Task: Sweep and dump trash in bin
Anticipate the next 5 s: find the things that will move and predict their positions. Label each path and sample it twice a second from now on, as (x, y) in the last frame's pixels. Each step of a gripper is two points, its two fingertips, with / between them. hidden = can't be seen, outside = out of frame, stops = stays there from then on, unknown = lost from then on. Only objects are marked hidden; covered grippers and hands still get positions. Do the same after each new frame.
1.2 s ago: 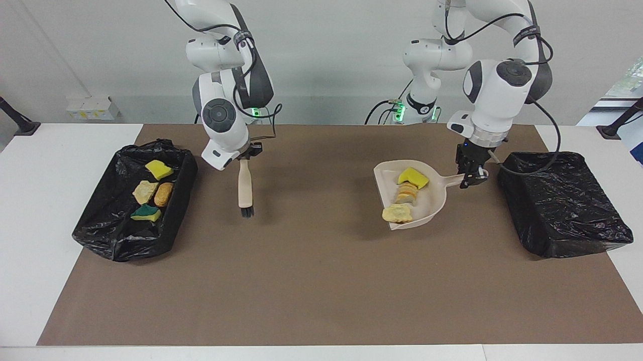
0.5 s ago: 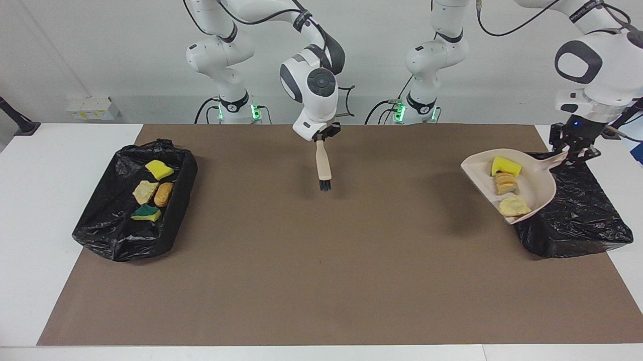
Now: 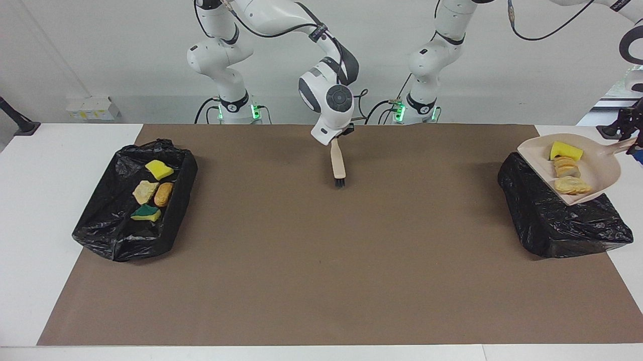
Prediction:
beige dustpan: (573, 166) (600, 165) (606, 164) (615, 162) (612, 153) (532, 176) (439, 200) (376, 220) (346, 229) (329, 231) (328, 232)
yellow sponge piece: (566, 151) (597, 149) (589, 150) (547, 163) stops
tan bread piece: (566, 167) (594, 166) (588, 167) (554, 186) stops
golden pastry piece: (572, 186) (597, 187) (545, 199) stops
robot's left gripper: (622, 145)/(630, 152) outside outside outside outside (589, 143)/(596, 151) (477, 161)/(486, 168) (391, 174)/(400, 178) (348, 184)/(358, 186) (329, 188)/(338, 189) (333, 192)/(353, 193)
robot's right gripper: (330, 137)/(337, 136) (334, 128)/(340, 127) (329, 126)/(345, 125) (310, 140)/(335, 137) (276, 150)/(303, 146) (244, 156)/(274, 152) (197, 163)/(229, 159) (143, 157)/(178, 157) (129, 129)/(165, 131) stops

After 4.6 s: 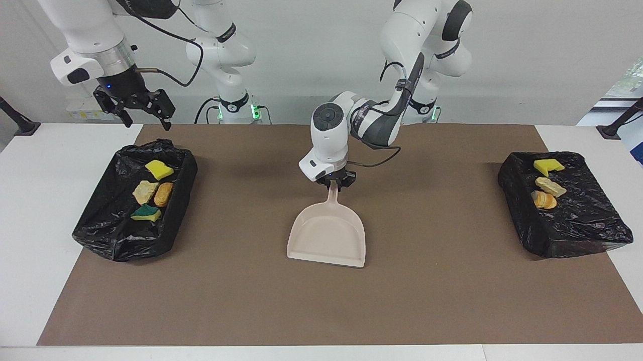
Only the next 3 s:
robot's left gripper: (329, 188)/(338, 189) (337, 192)/(360, 193) (394, 179)/(426, 178) (452, 139)/(486, 141) (481, 114)/(518, 118) (492, 112)/(529, 115) (495, 113)/(531, 116)

